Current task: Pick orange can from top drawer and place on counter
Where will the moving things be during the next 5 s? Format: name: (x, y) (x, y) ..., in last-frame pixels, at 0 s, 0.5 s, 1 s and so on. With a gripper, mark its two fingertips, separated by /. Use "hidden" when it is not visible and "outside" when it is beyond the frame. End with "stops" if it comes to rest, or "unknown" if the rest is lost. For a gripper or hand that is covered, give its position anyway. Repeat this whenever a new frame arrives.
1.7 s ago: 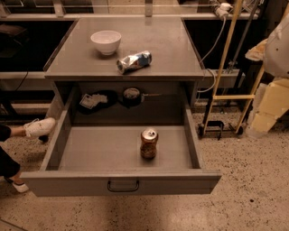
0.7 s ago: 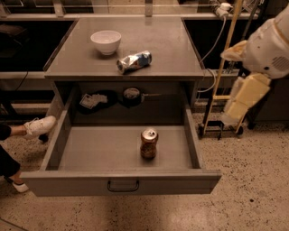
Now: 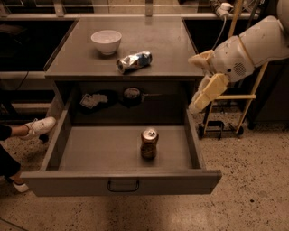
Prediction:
robot gripper: (192, 111)/(189, 60) (187, 114)/(186, 64) (184, 120)/(187, 71) (183, 127)/(191, 79) (182, 135)/(196, 88) (177, 138)/(190, 91) (173, 140)/(185, 95) (169, 143)/(181, 99) (166, 148)/(179, 104) (161, 153)/(175, 109) (155, 160)/(165, 117)

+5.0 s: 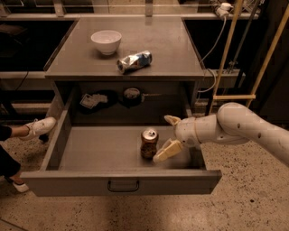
orange can: (149, 143) (149, 143) (149, 143) (149, 143) (149, 143) (144, 132) (139, 104) (135, 66) (133, 32) (135, 38) (152, 39)
robot gripper: (155, 160)/(165, 117) (149, 162)/(158, 120) (146, 161)/(154, 123) (144, 155)/(151, 128) (143, 149)/(148, 133) (139, 137)/(144, 121) (134, 107)/(139, 91) (128, 68)/(134, 53) (124, 34)/(132, 21) (126, 39)/(134, 27) (143, 39)/(153, 29)

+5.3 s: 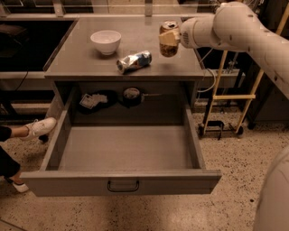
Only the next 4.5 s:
orange can: (169, 39) (177, 37) (179, 42) stops
robot gripper: (159, 38)/(170, 29) (168, 36)/(178, 28) (169, 39)/(180, 32) (170, 41)/(181, 33) (171, 41)/(181, 33) (168, 43)/(183, 32) (160, 48)/(187, 27) (165, 44)/(193, 24) (176, 32)/(204, 14) (188, 19)/(215, 3)

